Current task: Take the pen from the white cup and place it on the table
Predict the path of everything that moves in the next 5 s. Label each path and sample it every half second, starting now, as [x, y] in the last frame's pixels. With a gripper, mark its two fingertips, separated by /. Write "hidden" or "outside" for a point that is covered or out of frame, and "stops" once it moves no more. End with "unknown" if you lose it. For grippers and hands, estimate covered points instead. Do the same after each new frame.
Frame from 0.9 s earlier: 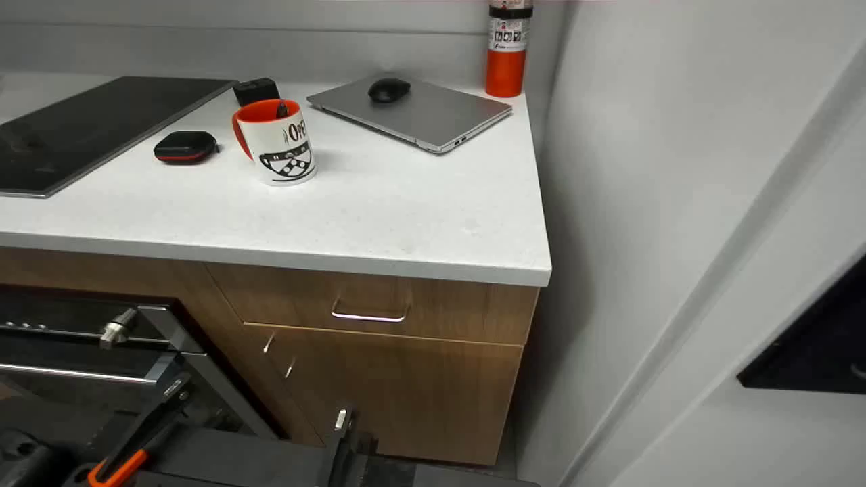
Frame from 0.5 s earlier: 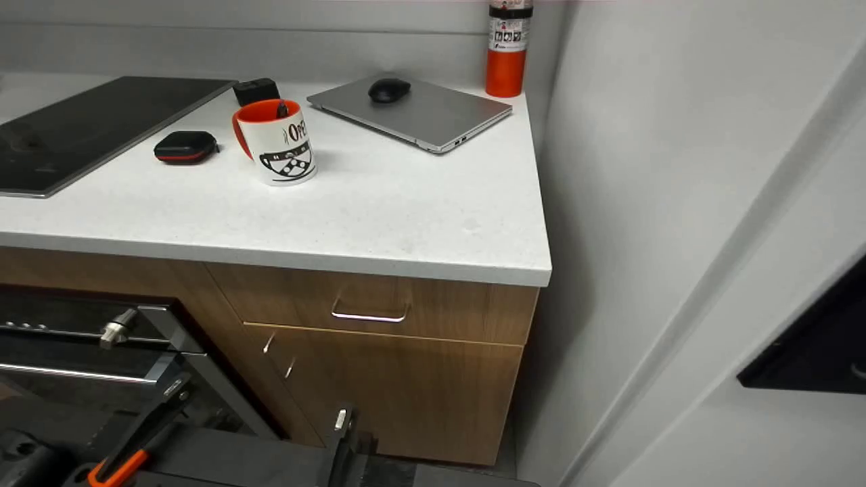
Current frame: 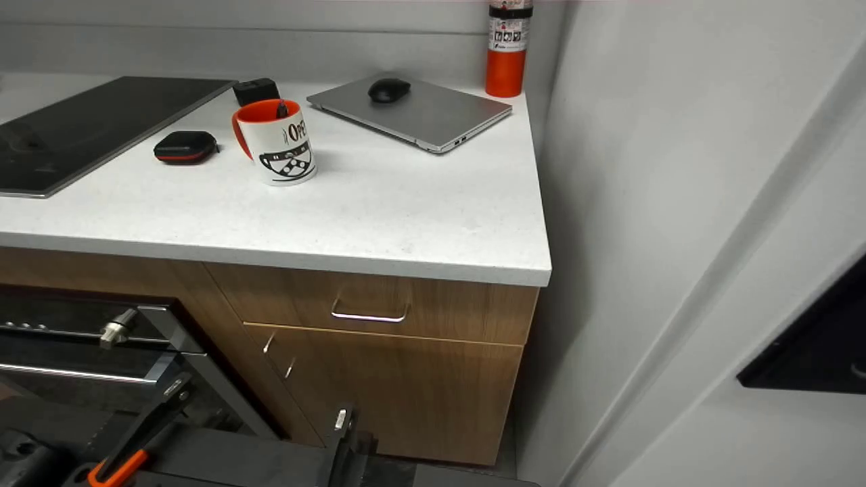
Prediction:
black pen: [280, 138] [280, 138] [280, 138] [280, 138] [280, 138] [280, 138] [271, 131] [251, 76] [271, 52] [337, 103] [350, 138]
black two-finger gripper: outside outside [212, 24]/[306, 60] [230, 61]/[308, 103] [237, 79]/[304, 123] [262, 105]/[293, 130] [262, 103]/[273, 116] [242, 51]/[253, 62] [262, 40]/[271, 48] [318, 98]/[334, 109] [317, 119]/[350, 138]

